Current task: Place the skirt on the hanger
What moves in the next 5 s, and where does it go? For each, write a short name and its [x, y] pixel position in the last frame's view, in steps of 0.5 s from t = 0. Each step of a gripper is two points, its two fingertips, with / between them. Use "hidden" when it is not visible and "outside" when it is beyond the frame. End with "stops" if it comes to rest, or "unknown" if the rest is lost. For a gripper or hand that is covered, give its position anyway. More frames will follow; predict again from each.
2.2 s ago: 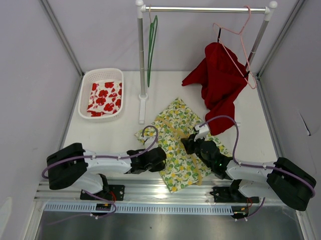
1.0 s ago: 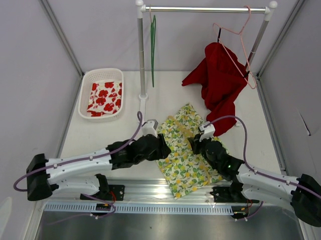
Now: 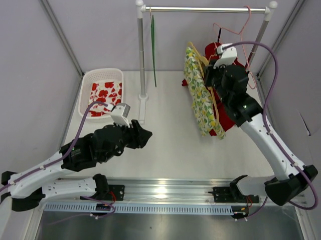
lemon-print skirt: [202, 92] [194, 66] [196, 54] [196, 59] [204, 71] stops
yellow hanger: [207, 80] [204, 51] [204, 36] [203, 43] [208, 50] stops
robot's left gripper: [142, 131]/[151, 132] [139, 130]/[148, 132] [136, 130]/[146, 132] [135, 130]/[145, 133] [133, 125]/[145, 127] [114, 104]/[127, 101] [103, 101]/[116, 94] [98, 105]/[109, 100] [104, 103]/[104, 103] [99, 105]/[109, 101] [105, 104]/[105, 104]
robot's right gripper: [205, 67]/[205, 67] [207, 35]/[207, 35] [205, 25]/[205, 25] [204, 31]/[204, 31] [204, 30]/[219, 31] [232, 54]/[249, 61] [222, 107]/[236, 110] [220, 121]/[234, 122] [216, 123]/[230, 124] stops

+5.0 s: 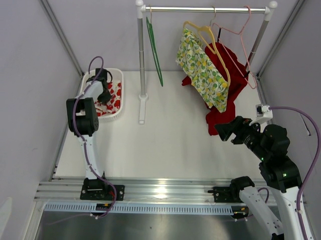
white skirt with red flowers: [105, 98] [104, 98] [104, 96] [112, 100] [137, 119] [150, 131] [157, 138] stops
robot's left gripper: [105, 104]/[105, 104] [102, 86]/[102, 86] [105, 77]/[105, 77] [106, 58]/[106, 58] [139, 82]/[139, 82] [176, 152]/[178, 152] [162, 140]/[173, 140] [122, 150]/[131, 145] [119, 154]/[127, 149] [127, 146]/[128, 146] [128, 147]/[128, 147]
robot's right gripper: [216, 125]/[229, 125] [215, 125]/[228, 125] [215, 124]/[228, 124] [214, 123]/[227, 124] [215, 123]/[228, 123] [209, 138]/[221, 139] [195, 160]/[203, 162] [184, 167]/[194, 168] [186, 161]/[194, 163] [186, 163]/[193, 165] [189, 163]/[190, 164]

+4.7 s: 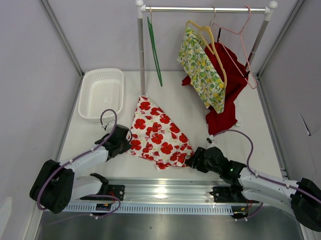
white skirt with red flowers: [158, 137] [158, 136] [164, 128] [170, 108] [170, 112] [170, 131] [170, 138] stops
robot's left gripper: [128, 146]/[128, 146] [127, 146]/[127, 146] [126, 114]/[126, 114] [124, 78]/[124, 78] [128, 97]/[128, 97] [133, 148]/[133, 148] [126, 149]/[136, 145] [125, 94]/[138, 91] [143, 53]/[157, 50] [152, 39]/[164, 36] [155, 43]/[159, 42]
robot's right gripper: [186, 162]/[192, 165] [192, 160]/[192, 160] [205, 122]/[205, 122] [211, 78]/[211, 78] [215, 108]/[215, 108] [201, 162]/[201, 162] [199, 162]/[207, 166] [201, 149]/[212, 154] [200, 144]/[211, 148] [201, 142]/[212, 146] [203, 141]/[213, 145]

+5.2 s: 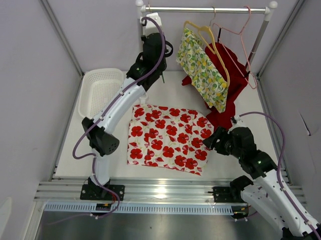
green hanger: [156, 44] [160, 45] [159, 51] [160, 86] [167, 144] [174, 168] [175, 174] [176, 175] [176, 174] [175, 172] [174, 164]
robot's left gripper: [156, 38]/[156, 38] [160, 40]/[160, 40] [159, 38]/[159, 38] [152, 75]/[152, 75] [162, 142]/[162, 142] [169, 163]/[169, 163] [169, 167]/[169, 167] [169, 167]/[169, 167] [169, 166]/[169, 166] [168, 164]/[168, 164] [167, 156]/[167, 156]
robot's right gripper: [203, 141]/[213, 144] [204, 141]/[213, 144] [204, 141]/[213, 144] [205, 142]/[214, 145] [207, 143]/[216, 145] [201, 153]/[209, 154] [197, 164]/[203, 165] [199, 172]/[205, 174] [199, 173]/[203, 174] [202, 167]/[202, 167] [204, 161]/[204, 161]

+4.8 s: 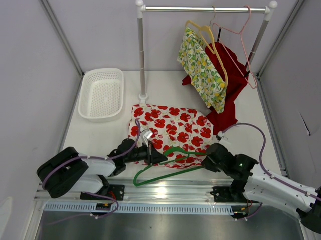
green hanger: [174, 166] [174, 162] [173, 160] [172, 157] [172, 155] [172, 154] [172, 154] [171, 153] [171, 153] stops
robot's left gripper: [167, 158]/[167, 158] [167, 155]/[167, 155] [164, 153]/[164, 153] [164, 152]/[164, 152] [162, 149]/[162, 149] [162, 149]/[162, 149] [162, 148]/[162, 148] [162, 147]/[162, 147] stops
robot's right gripper: [203, 163]/[203, 163] [209, 158]/[209, 158] [215, 157]/[215, 157] [220, 154]/[220, 155] [212, 151]/[218, 154] [174, 157]/[181, 155] [164, 156]/[172, 153] [165, 159]/[174, 156] [169, 157]/[169, 157] [178, 157]/[178, 157] [187, 161]/[187, 161]

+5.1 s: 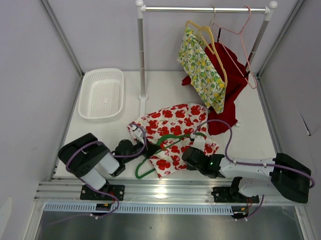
white skirt with red flowers: [175, 138] [173, 141] [175, 143] [177, 143] [177, 143] [177, 142] [177, 141] [177, 141] [176, 141] [171, 141] [164, 139]
green hanger: [170, 151] [171, 146] [172, 141] [172, 139] [171, 139] [171, 138] [170, 138] [170, 138] [170, 137] [167, 133] [164, 127]
robot's left gripper: [160, 146]/[160, 146] [162, 141]/[162, 141] [164, 137]/[164, 137] [164, 135]/[164, 135] [164, 135]/[164, 135] [164, 135]/[164, 135] [164, 135]/[164, 135] [164, 135]/[164, 135] [164, 135]/[164, 135] [161, 133]/[161, 133] [159, 129]/[159, 129]
robot's right gripper: [188, 162]/[188, 162] [185, 170]/[185, 170] [184, 172]/[184, 172] [187, 173]/[187, 173] [181, 174]/[188, 172] [156, 178]/[164, 174] [149, 178]/[156, 172] [154, 174]/[155, 174] [151, 179]/[151, 179] [152, 178]/[159, 172] [183, 141]/[193, 140]

